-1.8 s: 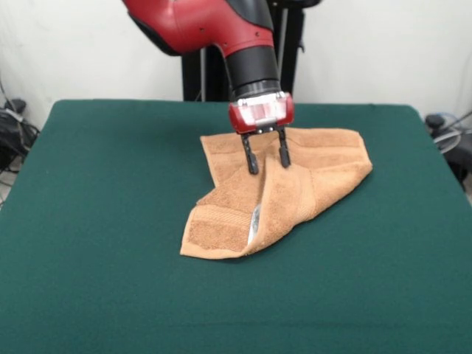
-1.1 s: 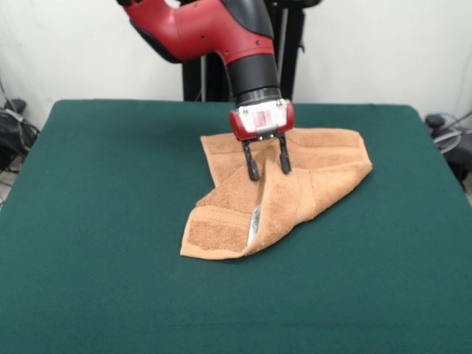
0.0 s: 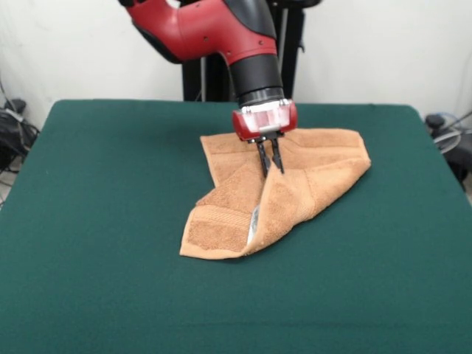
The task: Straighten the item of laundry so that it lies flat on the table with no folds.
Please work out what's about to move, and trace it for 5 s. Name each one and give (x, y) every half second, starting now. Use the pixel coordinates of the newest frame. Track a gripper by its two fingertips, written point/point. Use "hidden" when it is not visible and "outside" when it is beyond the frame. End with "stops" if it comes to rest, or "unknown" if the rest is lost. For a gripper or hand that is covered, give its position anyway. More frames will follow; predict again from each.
orange towel: (272, 185) (272, 185) (270, 184) (260, 180) (252, 176) (248, 173) (241, 170) (238, 166) stops
robot gripper: (268, 177)/(281, 173) (268, 177)/(282, 173) (261, 170)/(275, 167) (235, 152)/(249, 153) (215, 144)/(230, 146) (206, 142)/(220, 144) (208, 133)/(224, 135) (220, 120)/(236, 123) (223, 114)/(239, 118) (220, 113)/(236, 117) (212, 115)/(227, 121)

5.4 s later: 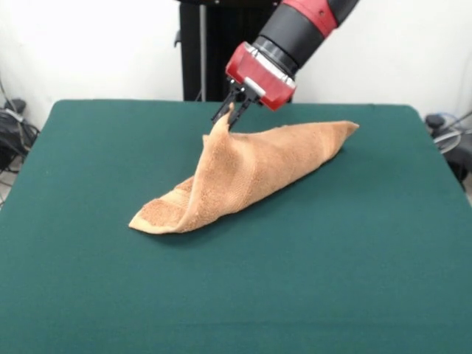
orange towel: (238, 172) (240, 173) (239, 173) (240, 175) (243, 180) (245, 182) (247, 185) (248, 186) (247, 187) (248, 189) (254, 196)
robot gripper: (214, 122)/(229, 128) (217, 124)/(232, 131) (216, 130)/(232, 136) (222, 138)/(238, 144) (233, 147)/(249, 153) (251, 156)/(267, 161) (268, 170)/(285, 175) (272, 177)/(290, 182) (262, 172)/(279, 179) (261, 169)/(278, 179) (270, 168)/(287, 180)

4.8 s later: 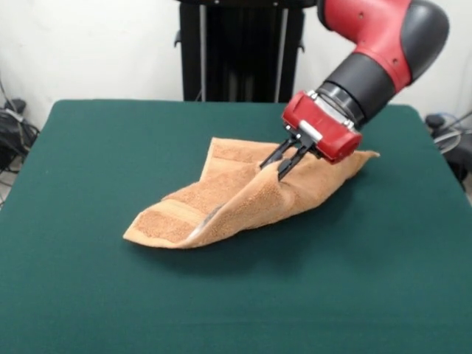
orange towel: (250, 191) (261, 204) (276, 201) (279, 199) (278, 201) (276, 201) (277, 200) (278, 199) (278, 195) (277, 198) (277, 202)
robot gripper: (262, 168)/(279, 179) (282, 169)/(299, 181) (314, 164)/(330, 174) (319, 163)/(335, 171) (312, 169)/(328, 178) (304, 165)/(320, 174) (306, 162)/(322, 170) (315, 161)/(331, 168) (316, 150)/(332, 158) (317, 158)/(334, 164) (319, 172)/(336, 178)

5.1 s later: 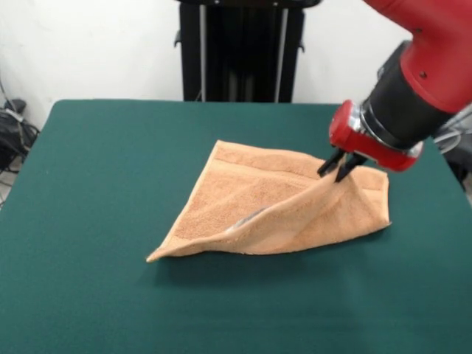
orange towel: (277, 203) (271, 213) (269, 218) (271, 220) (271, 221) (273, 224) (273, 227) (274, 234) (276, 242) (281, 247) (286, 251)
robot gripper: (320, 175)/(337, 181) (317, 213)/(335, 219) (321, 240)/(339, 247) (330, 255)/(348, 263) (333, 265)/(350, 274) (335, 275)/(351, 285) (333, 291)/(348, 304) (335, 309)/(350, 324) (347, 317)/(362, 333) (360, 321)/(376, 337) (362, 316)/(394, 345)

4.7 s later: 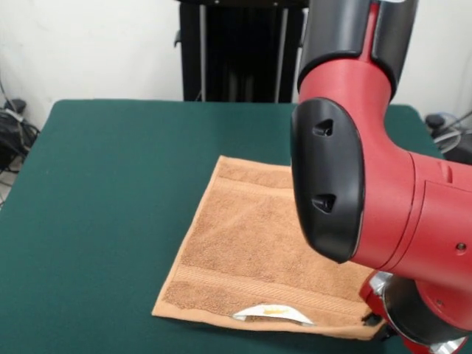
robot gripper: (365, 322)/(381, 338) (359, 313)/(402, 350) (364, 313)/(407, 352) (383, 294)/(421, 332) (440, 203)/(462, 237) (449, 97)/(471, 128) (354, 49)/(404, 74) (257, 19)/(310, 38) (203, 0)/(254, 10) (221, 21)/(270, 30) (249, 55)/(296, 60)

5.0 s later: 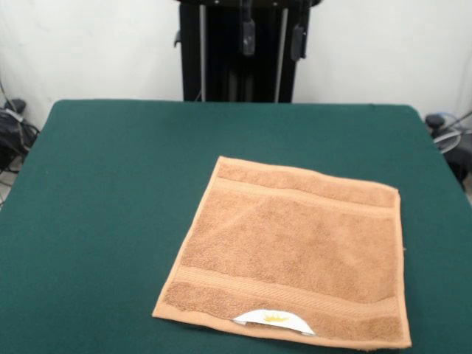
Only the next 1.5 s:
robot gripper: (249, 55)/(296, 60) (254, 68)/(300, 71) (255, 71)/(301, 73) (247, 79)/(294, 81)

